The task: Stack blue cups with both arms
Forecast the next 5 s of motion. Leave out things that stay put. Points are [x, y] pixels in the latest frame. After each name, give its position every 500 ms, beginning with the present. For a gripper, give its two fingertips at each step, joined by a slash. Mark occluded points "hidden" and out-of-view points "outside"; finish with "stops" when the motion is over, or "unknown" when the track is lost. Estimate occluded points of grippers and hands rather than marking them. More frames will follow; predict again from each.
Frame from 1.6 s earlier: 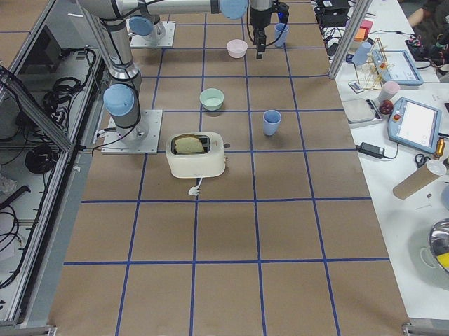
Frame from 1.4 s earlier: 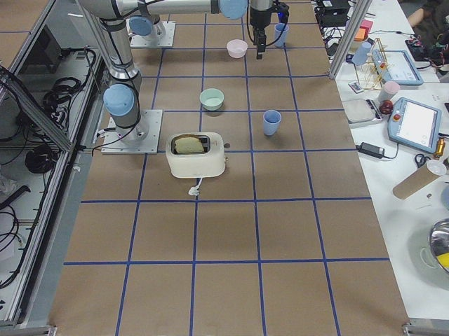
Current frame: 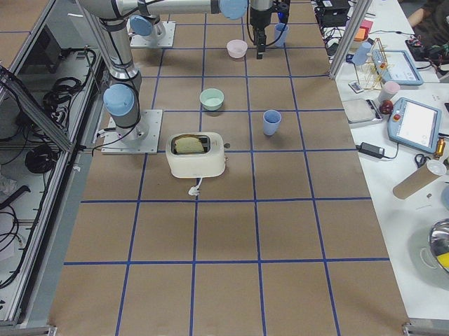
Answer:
blue cup: [281, 35] [280, 35] [279, 35] [278, 33] [277, 31] [260, 44] [241, 57] [233, 66] stops
robot's left gripper: [282, 7]/[284, 16] [289, 26]/[290, 35] [285, 22]/[286, 32] [283, 29]/[284, 35] [282, 30]/[282, 31] [267, 39]/[267, 40] [246, 57]/[246, 58] [235, 62]/[235, 62] [235, 66]/[235, 67] [235, 55]/[237, 62] [246, 14]/[249, 23]
robot's right gripper: [257, 46]/[259, 59] [257, 46]/[259, 59] [256, 46]/[259, 59] [256, 46]/[259, 59] [256, 46]/[259, 59] [267, 56]/[269, 70] [279, 88]/[279, 104] [281, 106]/[282, 121] [278, 111]/[279, 127] [273, 116]/[274, 131] [273, 120]/[273, 128]

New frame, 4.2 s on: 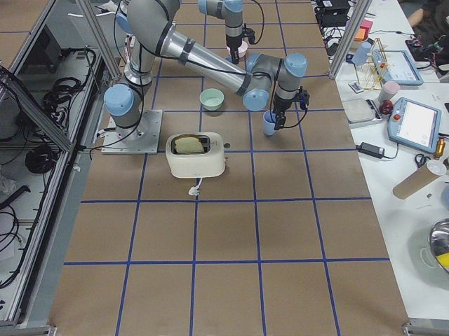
blue cup: [271, 123] [270, 122] [271, 118] [266, 99] [258, 73] [249, 65] [240, 58] [232, 51] [232, 55] [231, 59] [231, 61]
robot's left gripper: [235, 65]/[236, 67] [238, 42]/[241, 52] outside/[249, 7] outside outside stops
robot's right gripper: [275, 113]/[276, 129] [273, 117]/[274, 131] [273, 120]/[273, 125] [271, 107]/[271, 107] [260, 74]/[260, 75] [241, 52]/[241, 53] [235, 49]/[235, 49] [233, 51]/[233, 52] [231, 54]/[231, 54] [231, 52]/[231, 56] [238, 54]/[239, 60]

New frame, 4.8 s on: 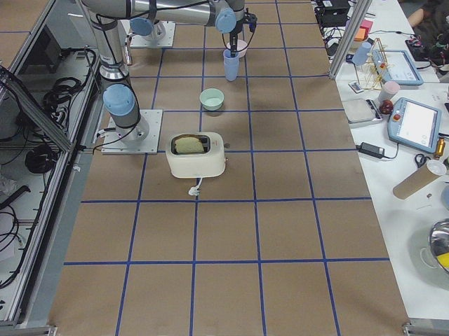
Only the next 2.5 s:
robot's right gripper: [233, 51]/[234, 57] [247, 58]/[248, 66] [254, 49]/[255, 58] [259, 47]/[260, 61] stops

